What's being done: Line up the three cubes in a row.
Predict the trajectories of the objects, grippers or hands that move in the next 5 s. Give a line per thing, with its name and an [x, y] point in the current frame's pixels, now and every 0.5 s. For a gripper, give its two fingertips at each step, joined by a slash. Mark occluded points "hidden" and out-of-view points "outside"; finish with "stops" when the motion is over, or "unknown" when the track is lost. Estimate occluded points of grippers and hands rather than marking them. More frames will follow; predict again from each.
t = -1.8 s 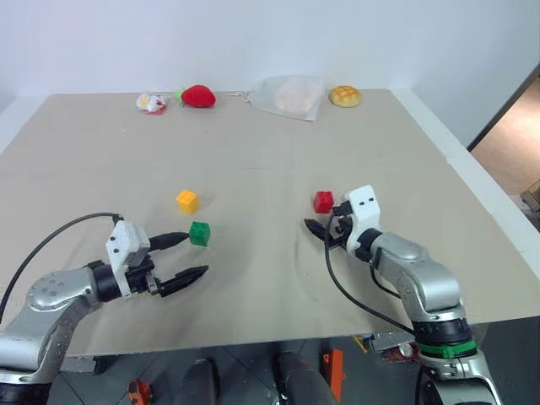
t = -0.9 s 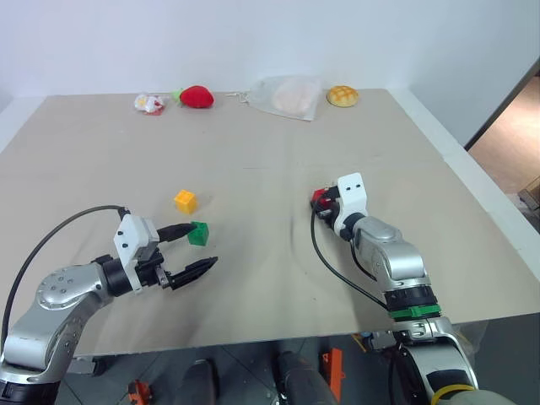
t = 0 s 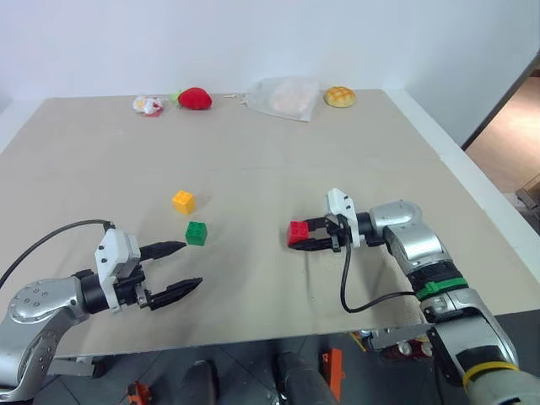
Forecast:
red cube: [298, 234] [301, 247] [303, 250] [299, 249] [304, 250] [302, 250] [301, 250] [303, 249] [302, 249] [307, 249] [300, 248]
green cube: [196, 234] [198, 234] [199, 234] [195, 234] [200, 232] [199, 232] [197, 225] [221, 248] [248, 251] [262, 249] [255, 249]
left gripper: [186, 244]/[202, 278] [190, 247]/[204, 283] [180, 244]/[198, 276] [158, 241]/[181, 265] [178, 238]/[201, 257] [186, 225]/[212, 242] [189, 220]/[211, 229] [217, 242]/[231, 259] [246, 244]/[257, 264] [260, 242]/[270, 262] [252, 237]/[256, 268]
right gripper: [289, 246]/[300, 223] [293, 260]/[300, 236] [319, 265]/[315, 232] [316, 209]/[317, 170] [296, 228]/[297, 186] [287, 232]/[288, 190] [285, 234]/[287, 193] [309, 239]/[313, 199] [321, 241]/[328, 201] [322, 239]/[331, 200] [320, 233]/[329, 193]

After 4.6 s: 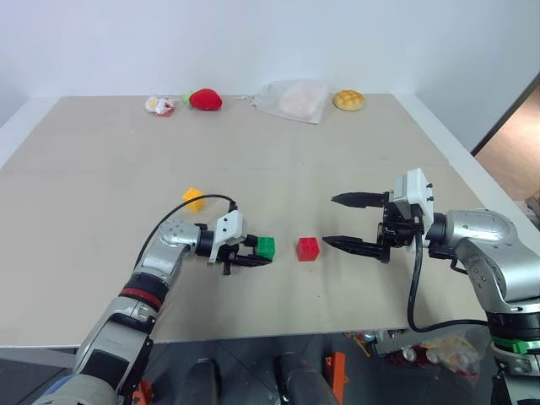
red cube: [308, 249] [298, 247] [295, 248] [298, 249] stops
green cube: [264, 248] [253, 250] [251, 251] [253, 250] stops
yellow cube: [193, 200] [183, 202] [179, 202] [182, 201] [184, 201] [189, 200] [195, 189] [200, 218] [205, 242] [213, 248] [211, 255]
left gripper: [262, 241]/[273, 262] [250, 236]/[251, 270] [179, 236]/[189, 268] [160, 225]/[181, 246] [170, 203]/[192, 220] [179, 196]/[198, 209] [189, 188]/[203, 199] [195, 216]/[204, 231] [200, 238]/[207, 254] [209, 242]/[216, 260] [207, 249]/[213, 268]
right gripper: [321, 238]/[331, 199] [320, 231]/[329, 192] [289, 201]/[305, 164] [270, 205]/[283, 169] [277, 232]/[286, 193] [278, 234]/[287, 195] [278, 235]/[287, 196] [283, 238]/[292, 199] [295, 246]/[302, 206] [308, 252]/[315, 213] [308, 252]/[315, 213]

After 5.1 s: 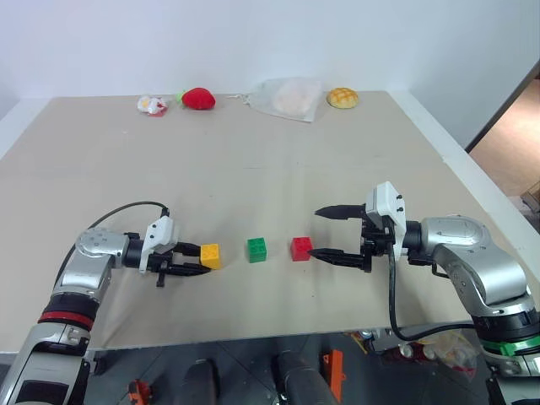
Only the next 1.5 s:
left gripper: [206, 251]/[212, 270] [210, 243]/[216, 261] [189, 244]/[193, 268] [162, 247]/[164, 278]

